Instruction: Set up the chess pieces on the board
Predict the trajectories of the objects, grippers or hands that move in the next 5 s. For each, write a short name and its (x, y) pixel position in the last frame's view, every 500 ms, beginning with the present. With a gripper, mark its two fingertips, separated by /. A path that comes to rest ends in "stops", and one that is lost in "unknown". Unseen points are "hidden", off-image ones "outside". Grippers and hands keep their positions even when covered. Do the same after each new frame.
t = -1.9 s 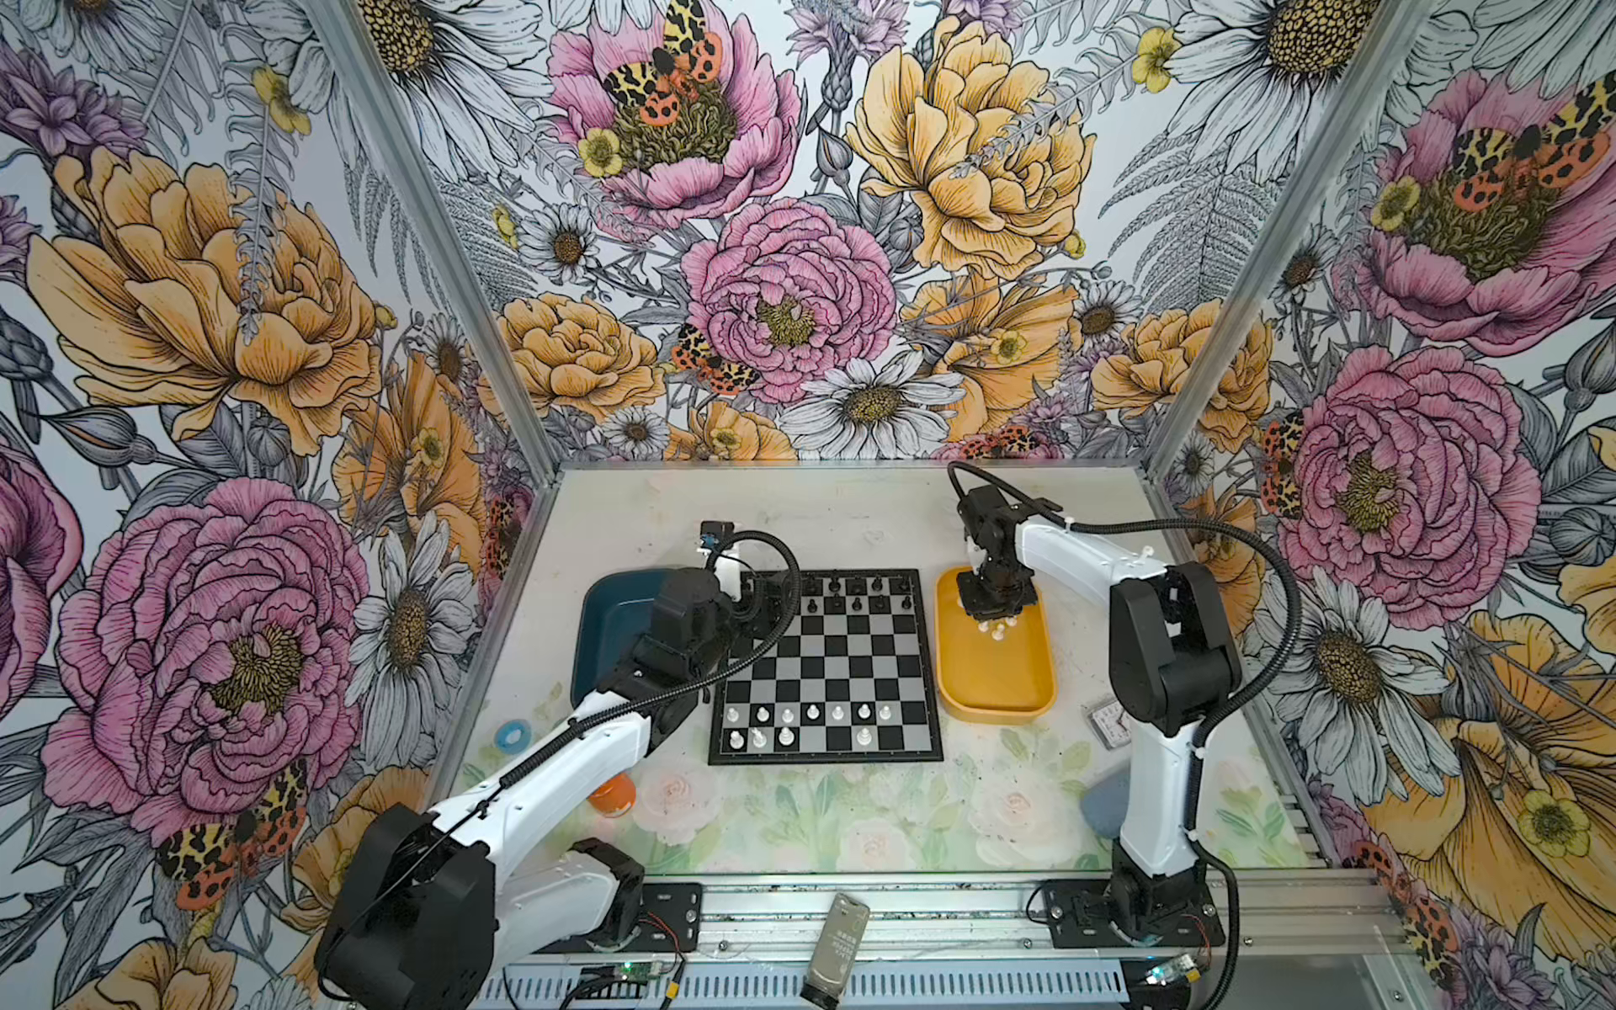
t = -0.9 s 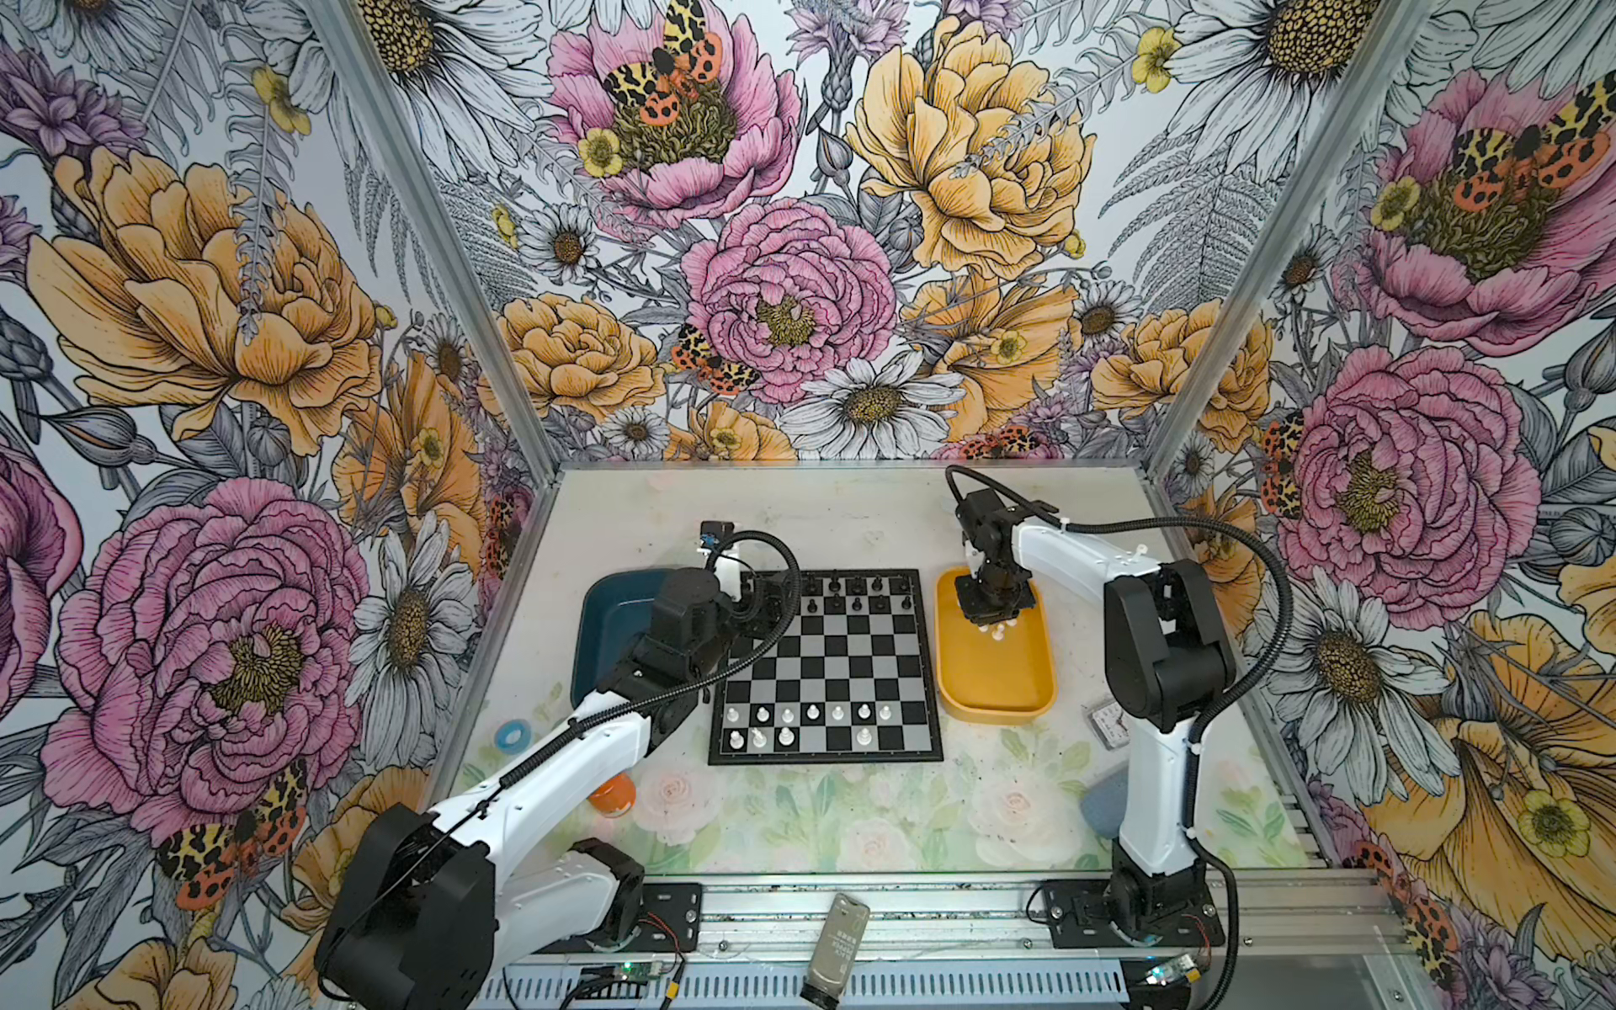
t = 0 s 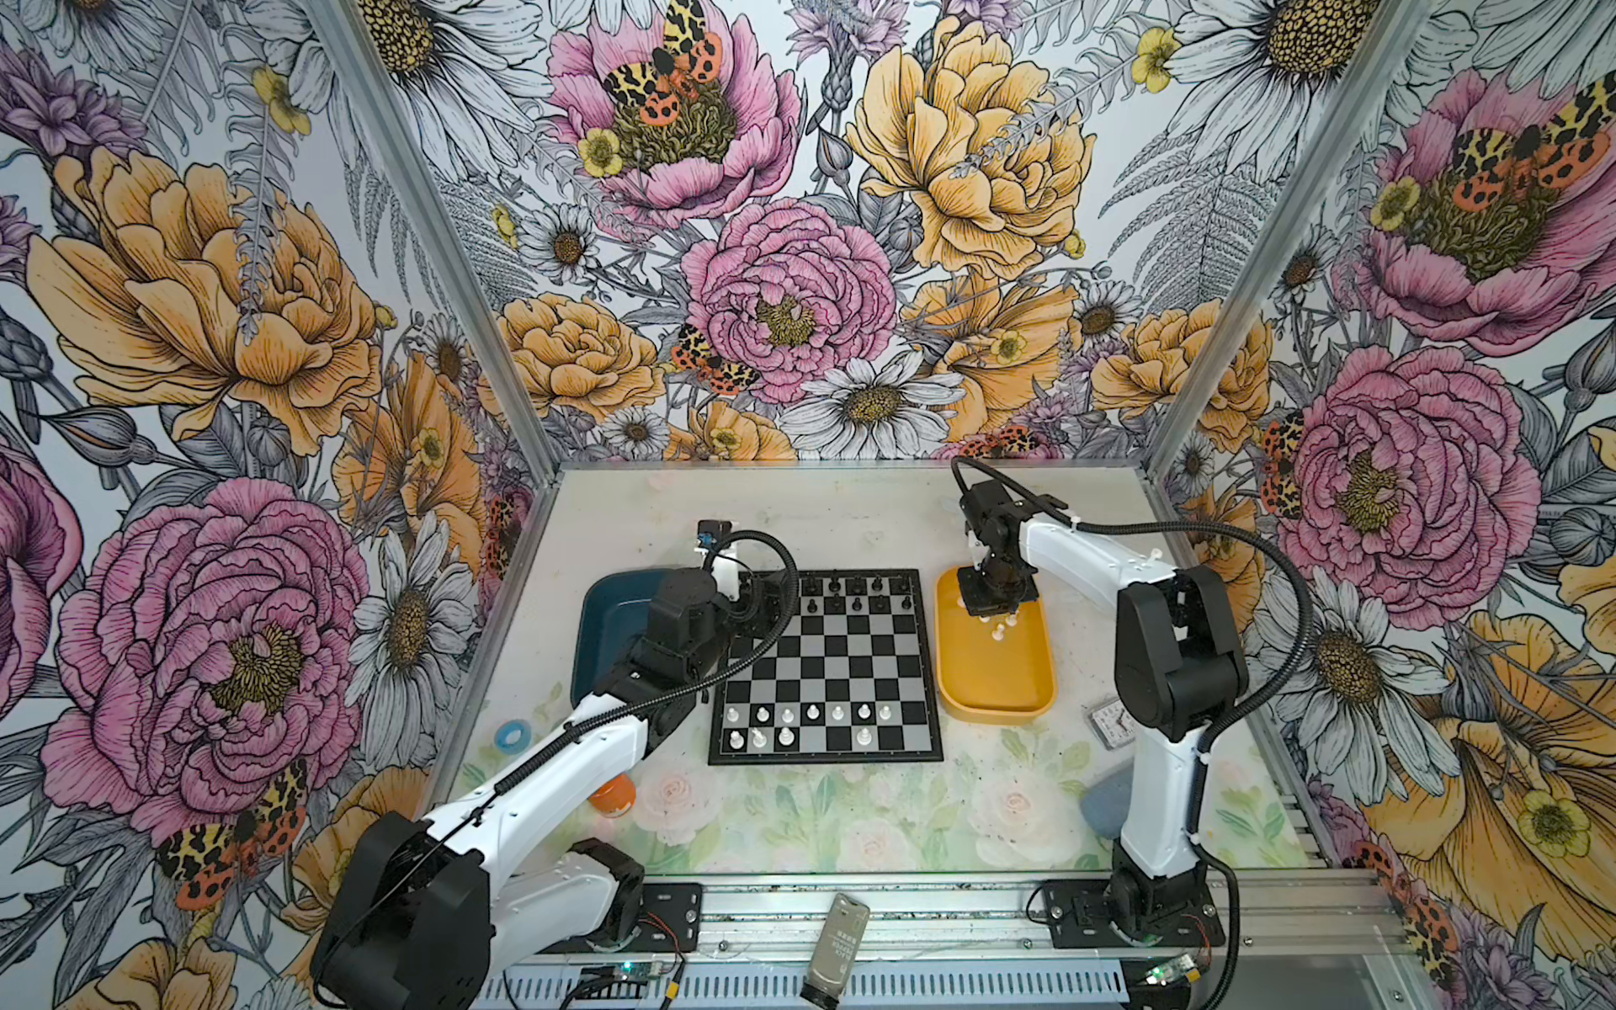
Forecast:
white chess pawn: (985, 619) hidden hidden hidden (916, 708) stops
robot's right gripper: (983, 613)/(987, 612) (941, 599)/(944, 598) (919, 677)/(923, 676) (914, 698)/(918, 697) (911, 704)/(914, 703) (913, 710)/(917, 709) (905, 711)/(920, 706) (903, 691)/(924, 684) (970, 610)/(997, 607) (983, 583)/(1003, 586) (982, 580)/(1001, 586)

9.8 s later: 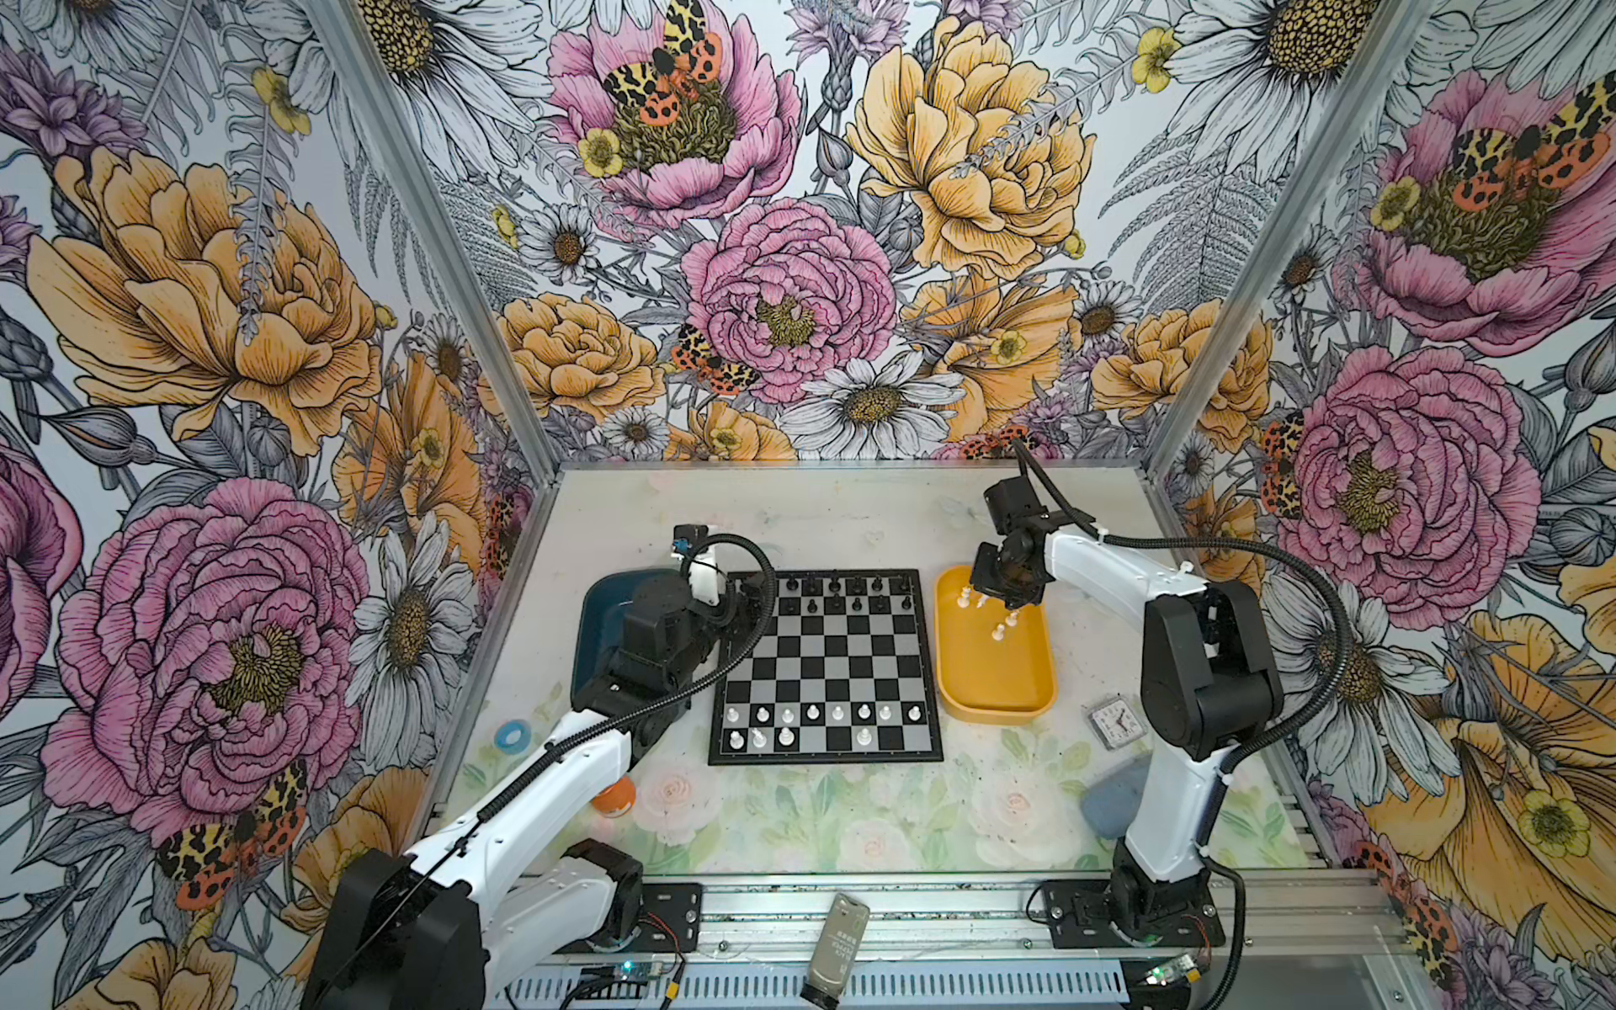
robot's left gripper: (718, 567)/(773, 573) (793, 572)/(836, 597) (866, 600)/(899, 642) (876, 596)/(908, 636) (857, 577)/(895, 614) (842, 546)/(880, 580) stops
robot's right gripper: (988, 588)/(997, 591) (996, 579)/(1005, 582) (1000, 569)/(1001, 569) (1004, 594)/(1005, 594) (1003, 591)/(1010, 594) (1000, 599)/(1014, 604) (999, 613)/(1013, 618) (995, 614)/(1009, 620) (994, 618)/(1005, 622) (989, 614)/(1000, 618) (980, 611)/(992, 616)

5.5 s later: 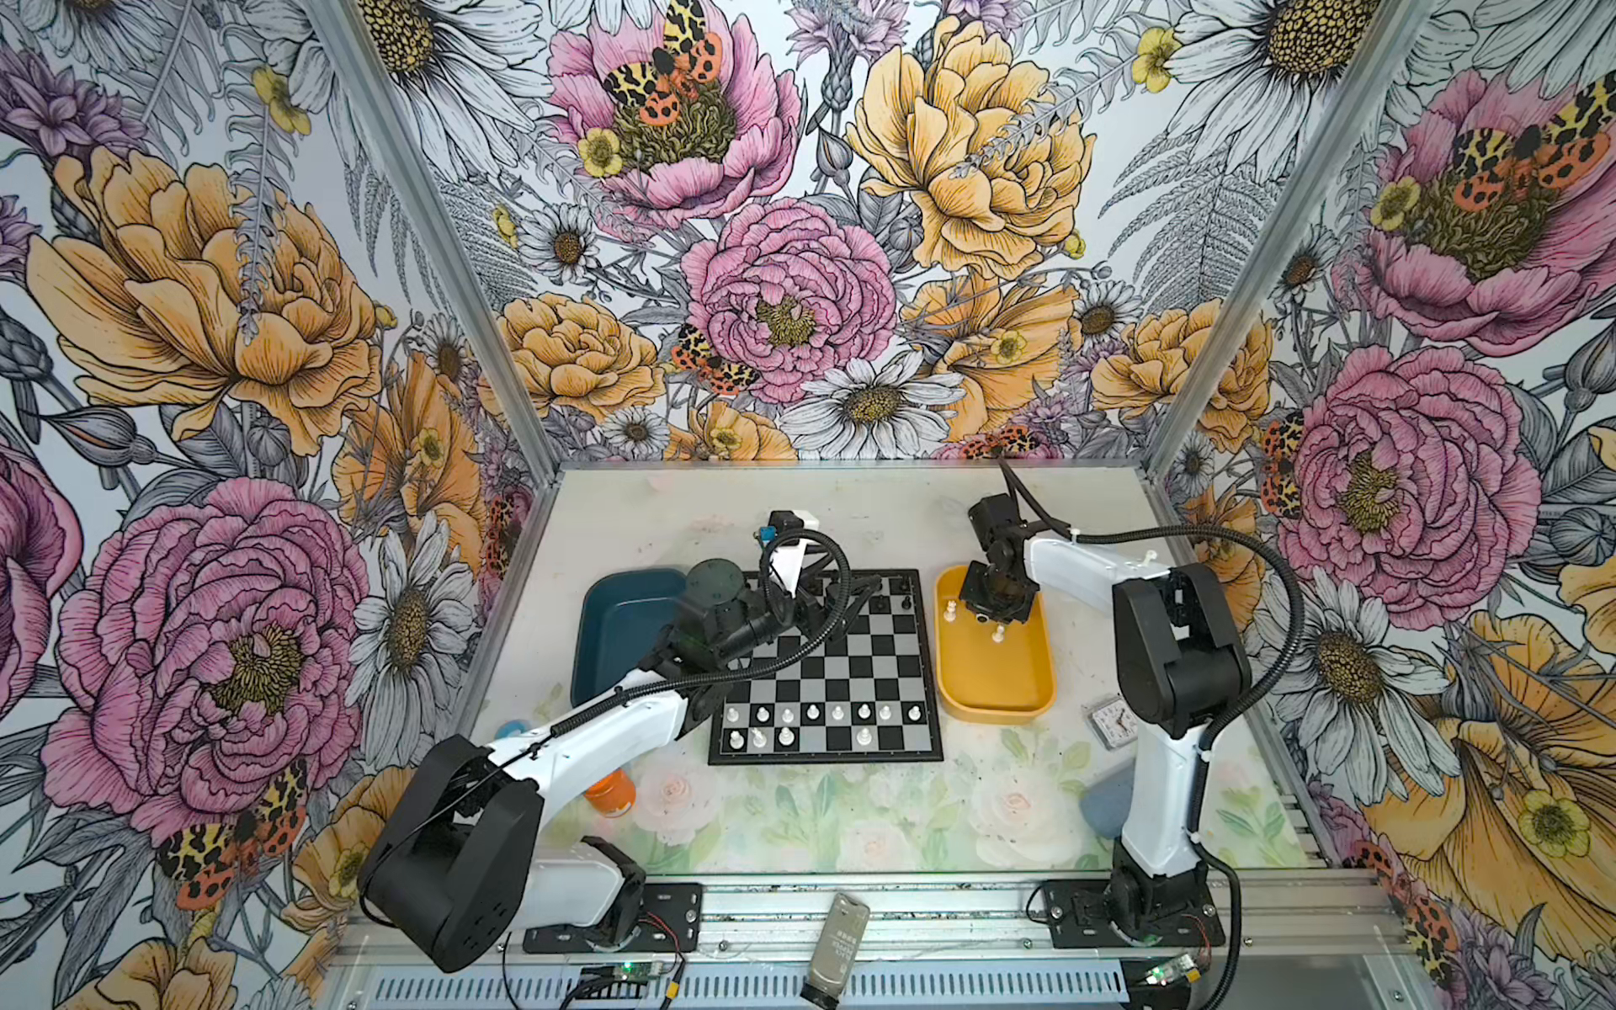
robot's left gripper: (840, 549)/(877, 581) (840, 549)/(877, 581) (840, 552)/(877, 583) (835, 518)/(874, 546) (833, 486)/(872, 513) (858, 537)/(891, 557) (854, 600)/(886, 613) (853, 626)/(884, 637) (868, 647)/(893, 656) (874, 653)/(894, 659) (880, 659)/(894, 664)
robot's right gripper: (975, 610)/(989, 615) (977, 610)/(983, 612) (979, 601)/(985, 603) (979, 574)/(985, 574) (958, 575)/(964, 572) (916, 614)/(921, 608) (893, 649)/(898, 641) (884, 658)/(888, 650) stops

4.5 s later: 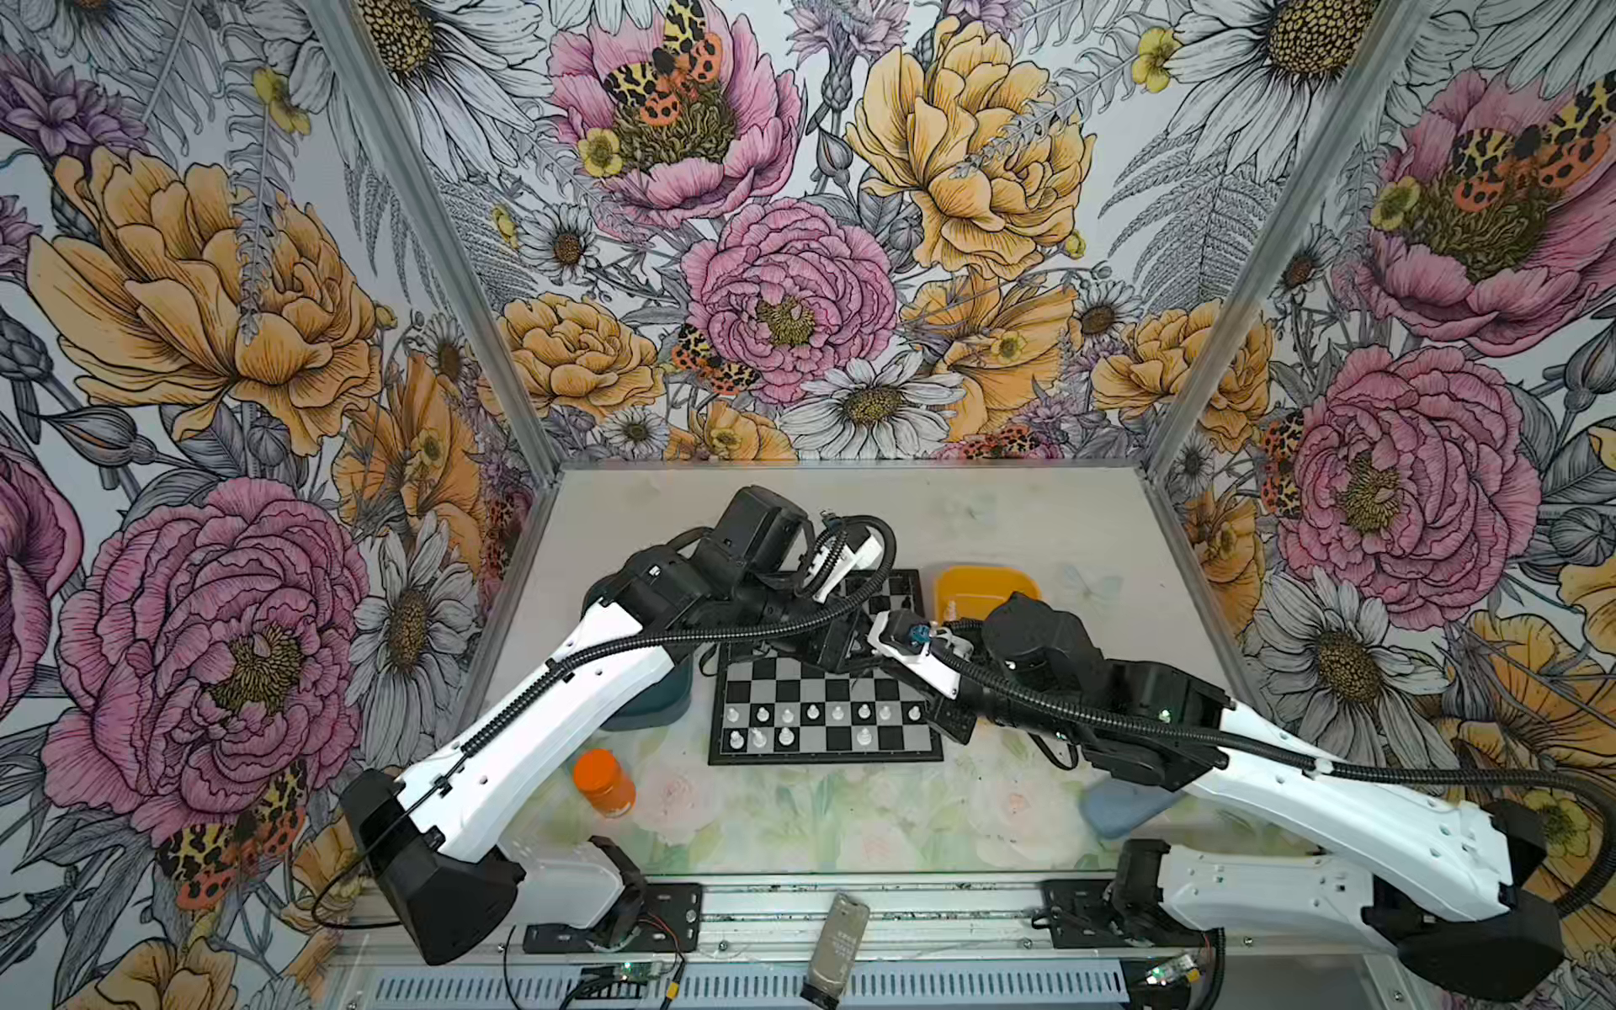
tall white chess piece: hidden hidden hidden hidden hidden hidden (866, 656) (861, 669) (845, 698) (836, 717) (836, 730)
robot's left gripper: (874, 653)/(894, 659) (880, 659)/(894, 664) (883, 662)/(893, 666) (886, 663)/(892, 665) (888, 666)/(894, 668) (887, 666)/(893, 668) (876, 654)/(882, 655) (854, 660)/(861, 662) (838, 689)/(846, 691) (835, 708)/(843, 709) (835, 723)/(842, 724)
robot's right gripper: (884, 666)/(887, 658) (887, 669)/(891, 660) (888, 669)/(892, 660) (889, 668)/(892, 660) (887, 673)/(901, 645) (889, 678)/(911, 635) (901, 683)/(926, 636) (924, 663)/(956, 621) (930, 640)/(963, 608) stops

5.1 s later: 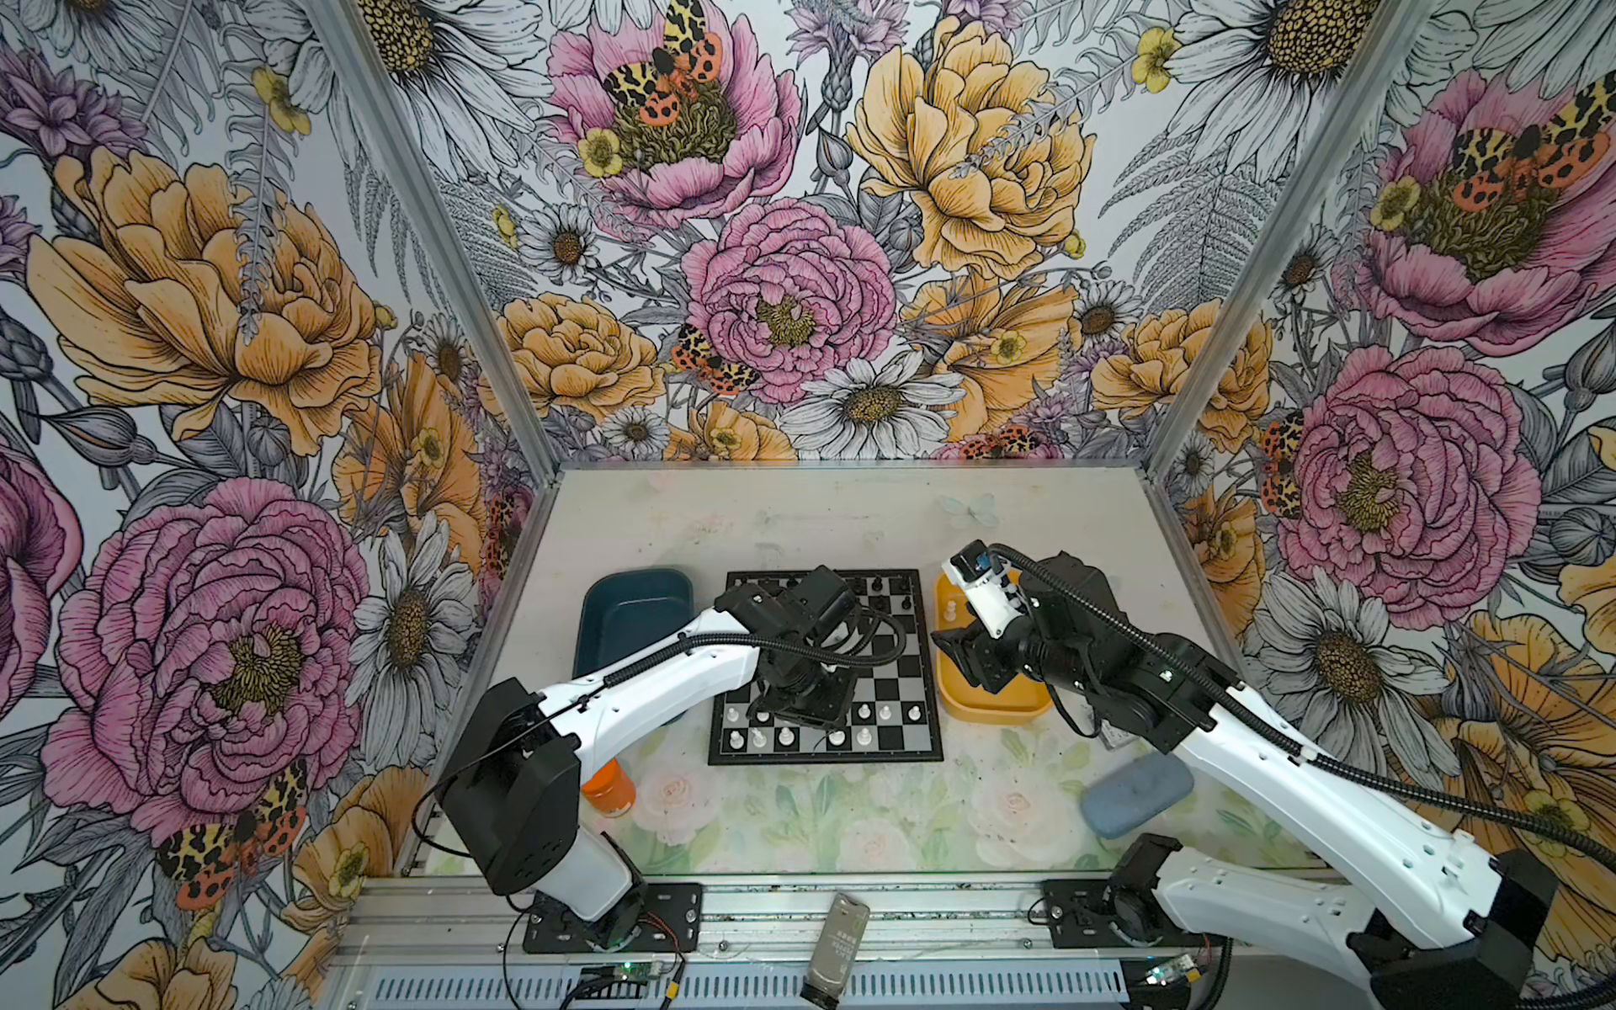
robot's left gripper: (835, 725)/(842, 727) (836, 728)/(843, 730) (839, 728)/(846, 730) (842, 728)/(849, 729) (840, 729)/(847, 730) (837, 731)/(845, 733) (837, 730)/(845, 732) (837, 729)/(844, 731) (834, 729)/(848, 732) (829, 728)/(848, 732) (826, 633)/(846, 637)

